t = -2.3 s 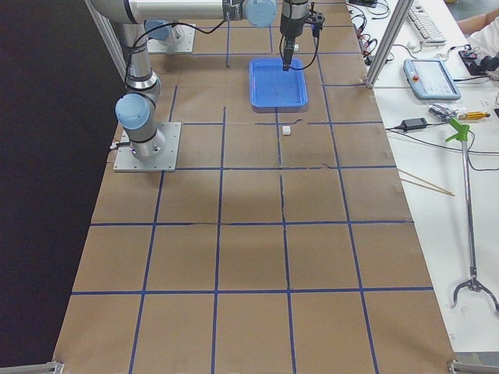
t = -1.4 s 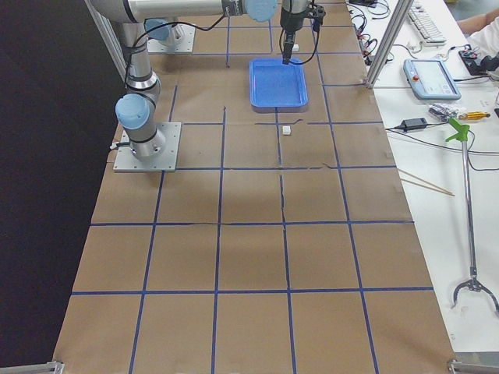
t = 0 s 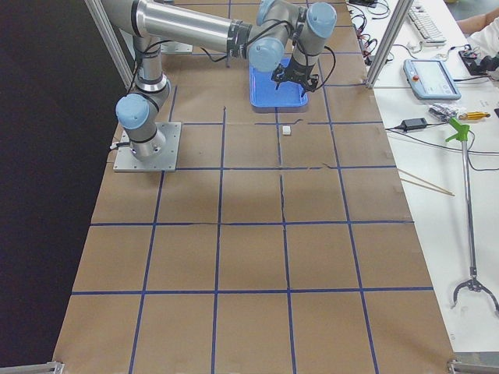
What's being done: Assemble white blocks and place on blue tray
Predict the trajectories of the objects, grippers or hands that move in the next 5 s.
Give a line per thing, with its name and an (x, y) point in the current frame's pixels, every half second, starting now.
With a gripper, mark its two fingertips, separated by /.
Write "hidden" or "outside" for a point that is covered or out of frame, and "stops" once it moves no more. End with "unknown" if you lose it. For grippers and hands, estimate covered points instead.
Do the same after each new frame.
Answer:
robot's left gripper: outside outside outside outside outside outside outside (286, 10)/(285, 19) (293, 30)/(292, 40) (294, 39)/(293, 49) (295, 45)/(294, 50)
robot's right gripper: (278, 88)/(301, 95) (276, 102)/(298, 103) (277, 121)/(297, 120) (276, 127)/(295, 126) (276, 127)/(295, 126) (276, 127)/(295, 127) (281, 127)/(290, 127) (282, 127)/(290, 127) (288, 119)/(296, 118) (279, 102)/(288, 101) (276, 101)/(284, 100)

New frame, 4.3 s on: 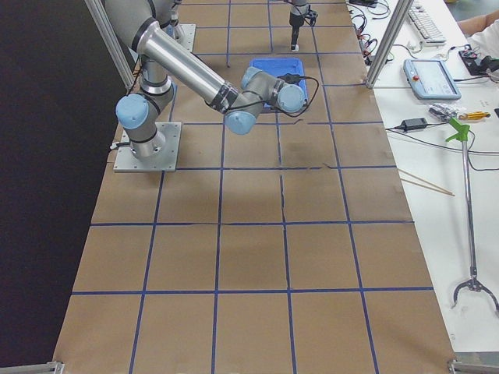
small white block: (295, 48) (295, 45) (295, 42) (290, 47) (280, 61) hidden hidden hidden hidden hidden hidden
robot's left gripper: (294, 37)/(293, 47) (295, 41)/(294, 50) (296, 42)/(295, 46) (297, 41)/(293, 44) (286, 66)/(279, 67) (275, 78)/(268, 78) (275, 81)/(268, 81) (279, 80)/(265, 79) (281, 62)/(263, 62) (269, 26)/(250, 26) outside/(249, 2)
robot's right gripper: (284, 106)/(292, 106) (276, 101)/(284, 100) (275, 101)/(284, 100) (275, 100)/(283, 99) (276, 98)/(285, 98) (276, 98)/(284, 98) (276, 98)/(284, 98) (276, 98)/(284, 98) (275, 99)/(283, 98) (270, 96)/(278, 96) (270, 89)/(278, 89)

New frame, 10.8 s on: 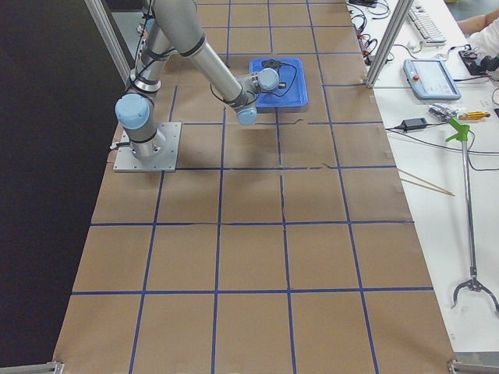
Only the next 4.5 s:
robot's right gripper: (268, 85)/(275, 85) (267, 84)/(277, 85) (269, 81)/(286, 82) (274, 76)/(291, 80) (270, 72)/(285, 84) (268, 66)/(276, 82) (268, 46)/(269, 62) (268, 43)/(266, 59) (268, 50)/(266, 66) (268, 54)/(264, 68)

